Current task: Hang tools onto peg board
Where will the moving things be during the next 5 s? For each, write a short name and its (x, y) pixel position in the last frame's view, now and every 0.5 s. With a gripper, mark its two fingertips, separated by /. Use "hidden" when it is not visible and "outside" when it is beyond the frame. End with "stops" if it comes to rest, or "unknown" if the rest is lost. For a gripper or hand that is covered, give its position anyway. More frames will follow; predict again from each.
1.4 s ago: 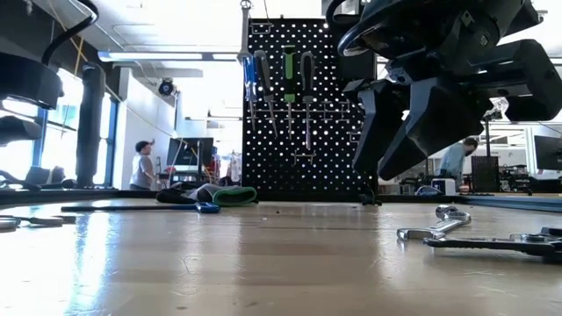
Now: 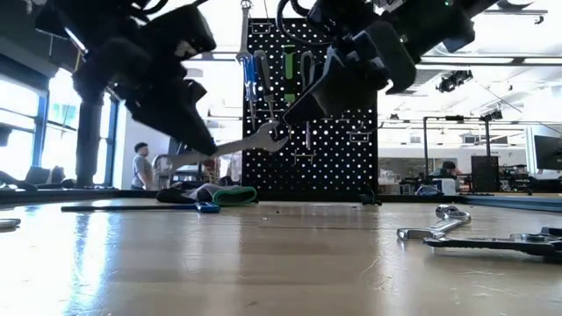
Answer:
silver combination wrench: (221, 150) (240, 136) (247, 121) (251, 115) (251, 115) (252, 115) (270, 107) (290, 73) (297, 32) hidden hidden
robot's left gripper: (215, 151)/(215, 151) (234, 136)/(234, 136) (249, 116)/(249, 116) (252, 113)/(252, 113) (252, 113)/(252, 113) (251, 115)/(250, 115) (249, 114)/(247, 116) (229, 52)/(229, 49) outside outside outside
robot's right gripper: (285, 118)/(281, 118) (279, 110)/(276, 111) (277, 115)/(277, 115) (277, 116)/(277, 116) (277, 116)/(277, 116) (277, 116)/(277, 116) (291, 104)/(291, 104) (310, 79)/(310, 79) (319, 2)/(319, 2) outside outside

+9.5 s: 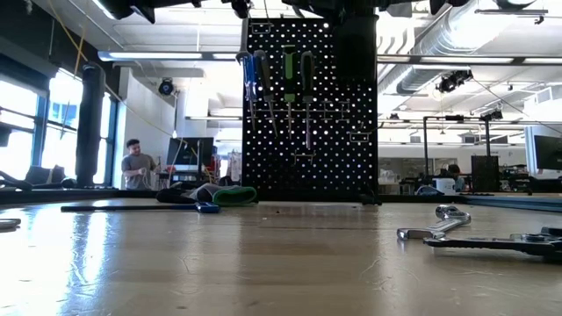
silver combination wrench: hidden hidden hidden (272, 14) (276, 25) (277, 29) (273, 32) (265, 35) stops
silver ratcheting wrench: (436, 226) (436, 226) (436, 226) (436, 226) (436, 226) (436, 226) (436, 226) (436, 226) (436, 226) (436, 226) (422, 219)
robot's left gripper: outside outside (267, 24)/(268, 15) (268, 21)/(267, 11) (267, 21)/(266, 11) (267, 21)/(266, 10) (267, 22)/(266, 11) (255, 37)/(251, 27) (240, 61)/(230, 51) (285, 148)/(279, 148) (339, 179)/(342, 176)
robot's right gripper: outside outside (282, 3)/(282, 4) (268, 17)/(268, 17) (268, 36)/(268, 36) (272, 42)/(272, 42) (273, 45)/(275, 49) (275, 46)/(279, 54) (310, 38)/(313, 48) (395, 99)/(386, 109) (446, 208)/(434, 210)

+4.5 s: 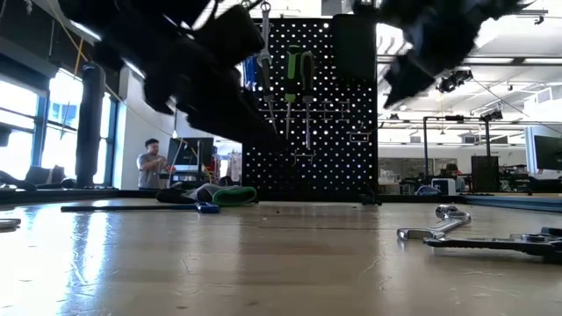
silver ratcheting wrench: (436, 226) (422, 219) (408, 212) (393, 209) (382, 216) (383, 212) (384, 208) (380, 208) (376, 209) (365, 206) (337, 181)
robot's left gripper: (285, 148)/(279, 148) (339, 179)/(342, 176) (377, 198)/(376, 190) (371, 205)/(377, 196) (360, 219)/(368, 215) (344, 198)/(349, 198) (358, 157)/(358, 147) (344, 197)/(345, 197) (330, 228)/(334, 235) (325, 229)/(325, 234) (311, 192)/(311, 196)
robot's right gripper: (395, 99)/(386, 109) (446, 208)/(434, 210) (443, 232)/(432, 229) (427, 226)/(422, 224) (414, 218)/(414, 218) (435, 225)/(431, 225) (434, 230)/(432, 230) (425, 228)/(425, 228) (419, 223)/(420, 224) (414, 214)/(414, 215) (394, 100)/(394, 110)

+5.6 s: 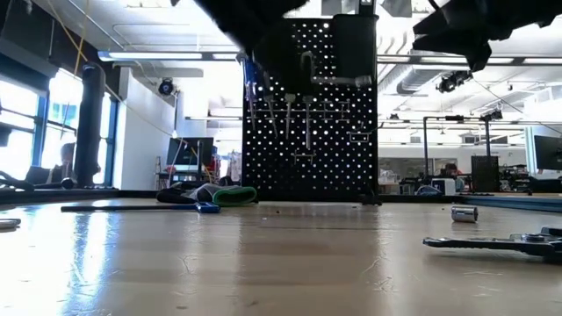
silver ratcheting wrench: (321, 80) (318, 54) (318, 51) (307, 48) (293, 44) (279, 40) (269, 23) hidden hidden (218, 4) (219, 6)
robot's left gripper: (309, 90)/(312, 92) (312, 61)/(316, 62) (313, 60)/(317, 61) (302, 35)/(306, 37) (273, 27)/(276, 29) (273, 50)/(277, 52) (267, 28)/(273, 31) outside/(247, 2) (225, 1)/(231, 5) (221, 9)/(227, 14) (217, 11)/(223, 16)
robot's right gripper: (413, 29)/(413, 43) (422, 27)/(421, 38) outside outside outside outside/(466, 0) (458, 10)/(447, 20) (445, 21)/(435, 31) (439, 25)/(430, 35) (436, 31)/(428, 41) (435, 33)/(427, 43)

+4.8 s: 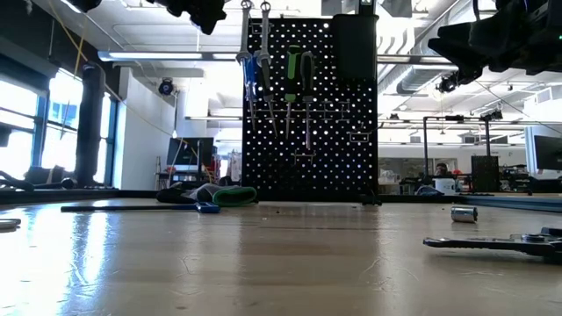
silver ratcheting wrench: (219, 5) (220, 6) (220, 11) (221, 16) (227, 22) (235, 25) (239, 28) (242, 31) (245, 33) stops
robot's left gripper: (219, 8)/(225, 13) (216, 13)/(222, 18) (213, 22)/(219, 27) (215, 27)/(221, 31) (220, 30)/(226, 34) (238, 39)/(245, 44) (240, 35)/(250, 43) (234, 30)/(249, 41) (228, 8)/(243, 18) (219, 48)/(220, 52) (91, 125)/(56, 104)
robot's right gripper: (436, 33)/(427, 42) (435, 35)/(427, 44) (435, 36)/(427, 45) (435, 36)/(427, 46) (434, 37)/(426, 46) (434, 38)/(426, 47) (434, 40)/(426, 49) (434, 39)/(426, 49) (436, 53)/(427, 62) (452, 74)/(438, 87) (436, 81)/(423, 93)

